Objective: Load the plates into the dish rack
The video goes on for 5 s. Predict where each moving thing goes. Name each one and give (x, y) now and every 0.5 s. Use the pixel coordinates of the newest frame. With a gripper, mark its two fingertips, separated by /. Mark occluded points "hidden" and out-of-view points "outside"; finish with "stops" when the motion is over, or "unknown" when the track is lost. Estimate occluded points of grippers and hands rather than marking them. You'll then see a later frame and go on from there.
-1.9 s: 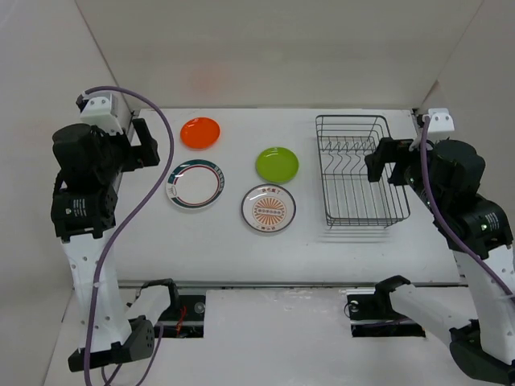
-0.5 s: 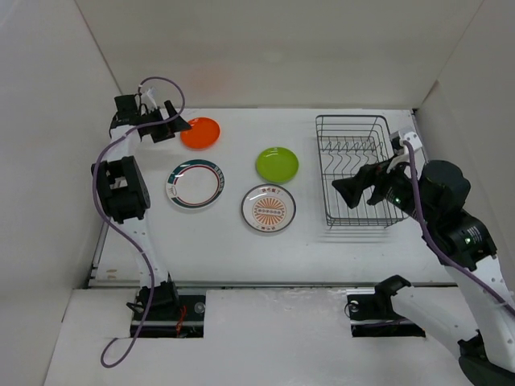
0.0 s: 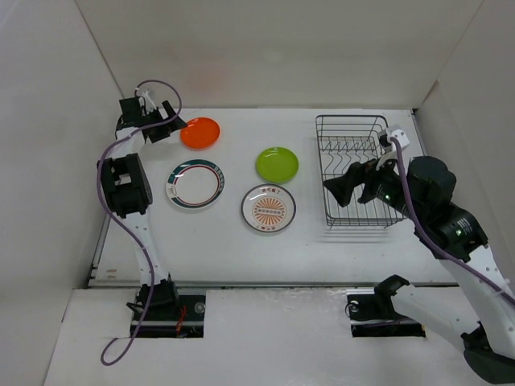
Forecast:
orange plate: (200, 133) (201, 133) (206, 134) (210, 135) (213, 135) (216, 134) (217, 128) (220, 114) (234, 131) (234, 132) (294, 112)
robot's left gripper: (170, 134)/(187, 125) (181, 138)/(192, 131) (188, 138)/(189, 137) (190, 136)/(192, 133) (195, 134)/(197, 132) (197, 136)/(199, 134) (198, 136)/(199, 136) (200, 108)/(200, 108) (209, 115)/(210, 115) (213, 122)/(214, 122) (201, 122)/(221, 125)
robot's right gripper: (324, 180)/(350, 169) (319, 181)/(344, 169) (320, 181)/(345, 170) (316, 187)/(342, 176) (316, 187)/(341, 177) (315, 187)/(340, 177) (314, 184)/(340, 175) (296, 161)/(321, 154) (254, 126)/(272, 119) (243, 144)/(251, 141) (287, 130)/(288, 130)

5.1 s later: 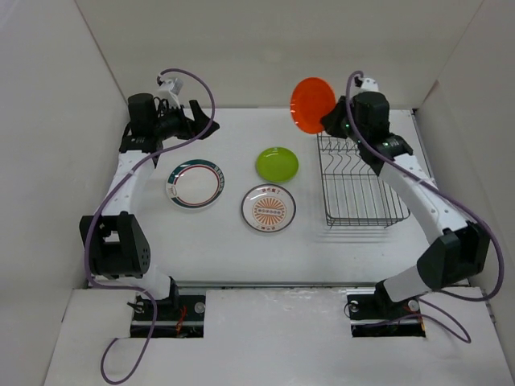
orange plate: (313, 105) (351, 129) (346, 139) (335, 151) stops
lime green plate: (277, 165) (277, 165) (277, 165) (277, 165) (277, 165) (277, 165) (281, 166) (287, 168) (281, 165) (254, 136) (259, 136)
robot's left gripper: (197, 123)/(218, 124) (189, 125)/(212, 125) (187, 125)/(211, 124) (187, 125)/(211, 125) (191, 122)/(214, 123) (237, 146)/(255, 147) (259, 160)/(274, 161) (267, 164)/(270, 164) (268, 161)/(269, 161) (233, 125)/(233, 125) (241, 126)/(242, 126)
robot's right gripper: (321, 120)/(323, 120) (363, 142)/(364, 142) (359, 147)/(360, 147) (346, 155)/(353, 156) (337, 145)/(361, 149) (319, 149)/(348, 151) (317, 160)/(347, 160) (323, 163)/(353, 164) (323, 172)/(352, 172) (310, 165)/(338, 163) (282, 142)/(305, 139)

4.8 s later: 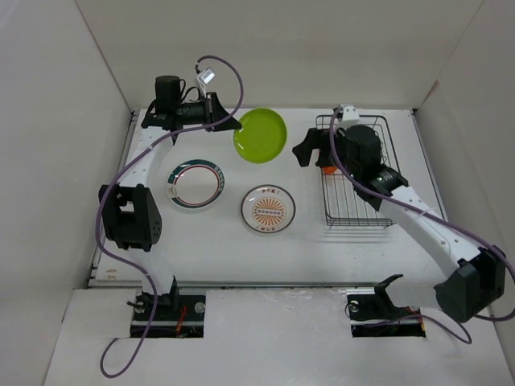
lime green plate: (260, 135) (258, 137) (259, 134) (258, 135) (301, 119) (367, 126) (366, 137) (358, 140) (350, 153) stops
robot's left gripper: (240, 124)/(241, 124) (241, 126)/(241, 126) (240, 123)/(240, 123) (238, 124)/(238, 124) (233, 127)/(247, 128) (218, 119)/(238, 120) (213, 116)/(235, 118) (212, 117)/(234, 119) (211, 117)/(234, 119) (207, 118)/(230, 120) (206, 118)/(230, 120)
robot's right gripper: (293, 149)/(318, 145) (277, 143)/(298, 139) (298, 128)/(322, 129) (275, 144)/(275, 144) (304, 132)/(304, 132) (394, 141)/(394, 142) (379, 148)/(379, 148) (369, 149)/(370, 149) (363, 149)/(366, 150) (361, 147)/(369, 149) (359, 145)/(367, 147)

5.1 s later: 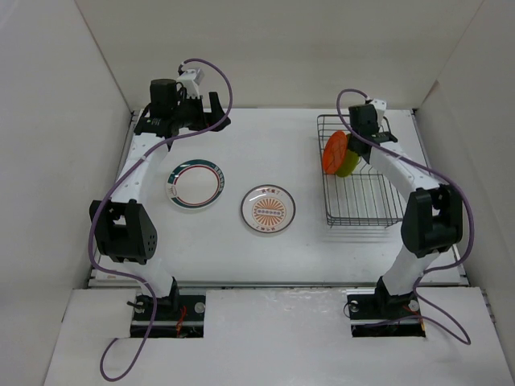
white plate with teal and red rim: (195, 184) (195, 184) (195, 184) (197, 184) (199, 184) (209, 188) (209, 158) (238, 170) (247, 164) (298, 128) (389, 112)
robot's left gripper: (206, 118)/(229, 120) (205, 118)/(229, 120) (174, 125)/(199, 126) (158, 171)/(180, 170) (175, 186)/(183, 185) (186, 186)/(187, 185) (183, 149)/(184, 149) (214, 152)/(214, 152) (214, 151)/(214, 152) (206, 150)/(220, 155) (196, 147)/(216, 151)
robot's right gripper: (358, 144)/(366, 146) (358, 121)/(369, 123) (330, 127)/(353, 125) (295, 167)/(311, 153) (294, 177)/(309, 160) (292, 186)/(307, 170) (277, 184)/(290, 170) (255, 162)/(268, 148) (253, 165)/(257, 160) (288, 142)/(289, 142) (403, 120)/(404, 121)

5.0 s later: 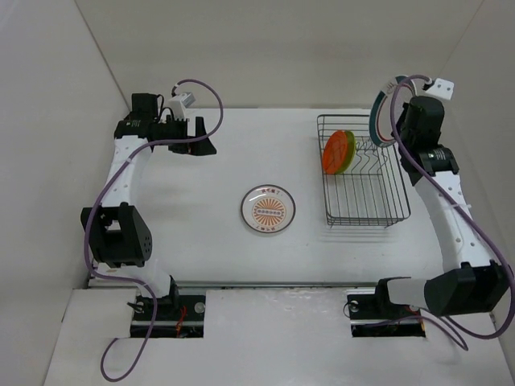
white plate with teal and red rim: (393, 112) (384, 126) (377, 132) (370, 141) (366, 146) stops
white plate with orange sunburst: (268, 208) (268, 208) (268, 208) (268, 208) (268, 208) (268, 208) (268, 208) (269, 214) (259, 191) (268, 175) (268, 171)
robot's left gripper: (196, 147)/(216, 151) (194, 147)/(215, 150) (194, 147)/(215, 150) (194, 148)/(215, 151) (202, 159)/(221, 163) (233, 188)/(247, 191) (244, 199)/(252, 201) (249, 204)/(250, 204) (239, 173)/(240, 173) (246, 155)/(247, 156) (247, 150)/(249, 153)
robot's right gripper: (405, 122)/(407, 122) (401, 133)/(402, 133) (394, 136)/(396, 136) (385, 141)/(388, 141) (375, 134)/(404, 139) (376, 124)/(409, 131) (361, 135)/(393, 140) (356, 142)/(386, 146) (301, 175)/(320, 162) (285, 180)/(299, 165) (284, 174)/(284, 173)

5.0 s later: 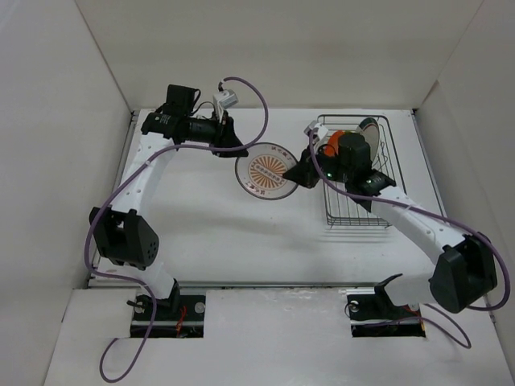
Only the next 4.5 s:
white plate with orange sunburst: (268, 171) (371, 121) (410, 111) (402, 120) (391, 132) (388, 140) (383, 149) stops
robot's left gripper: (246, 150)/(249, 153) (225, 142)/(246, 151) (220, 138)/(242, 148) (219, 137)/(241, 149) (218, 137)/(241, 149) (218, 136)/(241, 149) (213, 134)/(237, 147) (190, 126)/(220, 133) (118, 111)/(156, 106) (96, 140)/(138, 134)
robot's right gripper: (284, 174)/(284, 173) (381, 128)/(382, 128) (420, 123)/(421, 124) (407, 134)/(408, 134) (400, 143)/(401, 144) (394, 151)/(395, 151) (395, 149)/(415, 155) (418, 106)/(450, 120) (403, 136)/(437, 143) (419, 160)/(458, 167)

